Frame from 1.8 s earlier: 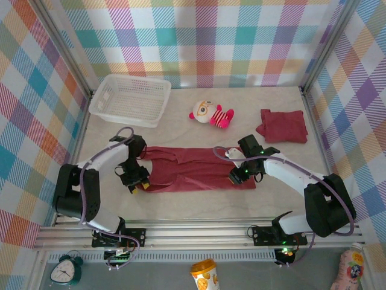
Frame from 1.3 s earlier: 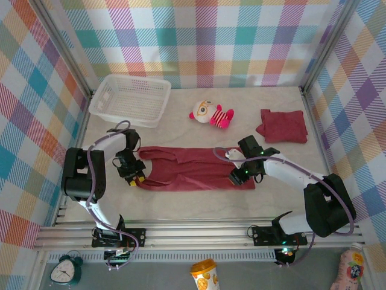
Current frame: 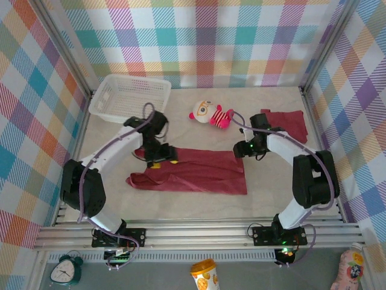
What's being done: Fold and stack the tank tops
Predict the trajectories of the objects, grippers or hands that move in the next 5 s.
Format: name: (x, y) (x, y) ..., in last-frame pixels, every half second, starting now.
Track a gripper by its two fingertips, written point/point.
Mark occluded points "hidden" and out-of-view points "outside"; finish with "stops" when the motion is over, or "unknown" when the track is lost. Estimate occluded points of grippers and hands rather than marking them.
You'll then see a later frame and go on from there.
robot's left gripper: (160, 166)/(174, 162) (215, 176)/(228, 179) (238, 181)/(250, 190) (239, 187)/(246, 195) (242, 191)/(242, 191) (240, 184)/(241, 184) (201, 183)/(201, 183) (183, 183)/(187, 183) (167, 183)/(176, 183) (209, 183)/(220, 186) (210, 189)/(217, 193)
robot's right gripper: (237, 153)/(248, 151) (233, 154)/(241, 154) (236, 157)/(238, 157) (238, 156)/(239, 156) (245, 157)/(245, 157) (241, 148)/(241, 148) (209, 146)/(209, 146) (195, 147)/(198, 147) (196, 137)/(203, 139) (217, 150)/(225, 150) (216, 155)/(220, 155)

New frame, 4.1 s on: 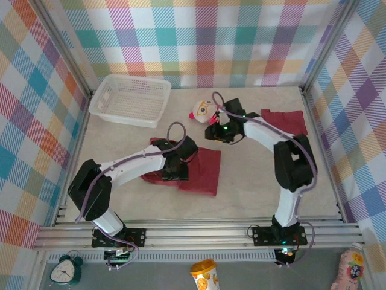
dark red tank top: (187, 168) (190, 167) (192, 166) (195, 166) (215, 163) (217, 160) (210, 159) (205, 160) (199, 160) (195, 159) (194, 160)
robot's left gripper: (172, 179)/(183, 178) (211, 187)/(221, 190) (209, 189)/(215, 192) (218, 190)/(218, 190) (249, 179)/(249, 179) (235, 170)/(235, 170) (215, 162)/(215, 162) (191, 171)/(192, 171) (177, 173)/(179, 172) (165, 168)/(172, 167) (166, 163)/(171, 163)
robot's right gripper: (206, 137)/(213, 139) (216, 152)/(224, 152) (216, 155)/(219, 155) (225, 150)/(225, 150) (252, 141)/(253, 141) (238, 132)/(239, 132) (215, 127)/(216, 128) (199, 135)/(201, 136) (187, 137)/(191, 139) (190, 134)/(197, 136) (202, 147)/(207, 147)

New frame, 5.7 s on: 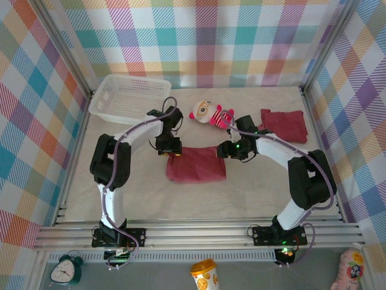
dark red tank top: (196, 164) (197, 164) (203, 163) (203, 162) (201, 161) (201, 161) (203, 160) (215, 154) (246, 136) (274, 122) (281, 123)
robot's left gripper: (167, 155)/(177, 154) (172, 169)/(179, 167) (184, 163)/(184, 163) (185, 166)/(185, 166) (177, 160)/(184, 157) (172, 162)/(182, 159) (184, 162)/(188, 160) (191, 158)/(191, 158) (232, 132)/(233, 132) (254, 127)/(255, 127) (260, 126)/(263, 126)
robot's right gripper: (218, 155)/(228, 156) (219, 160)/(230, 161) (218, 161)/(228, 163) (218, 164)/(228, 166) (219, 154)/(231, 154) (215, 159)/(227, 159) (218, 160)/(225, 159) (224, 155)/(226, 155) (263, 132)/(264, 132) (295, 119)/(296, 119) (304, 119)/(305, 119)

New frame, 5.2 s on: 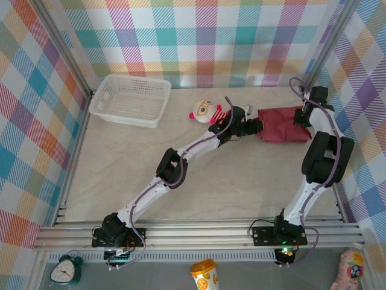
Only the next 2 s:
robot's left gripper: (258, 127)/(263, 126) (249, 128)/(261, 126) (213, 113)/(231, 115) (128, 143)/(148, 138) (127, 142)/(147, 139)
robot's right gripper: (303, 121)/(304, 121) (296, 116)/(311, 119) (274, 117)/(293, 122) (257, 127)/(275, 132) (261, 128)/(282, 131)

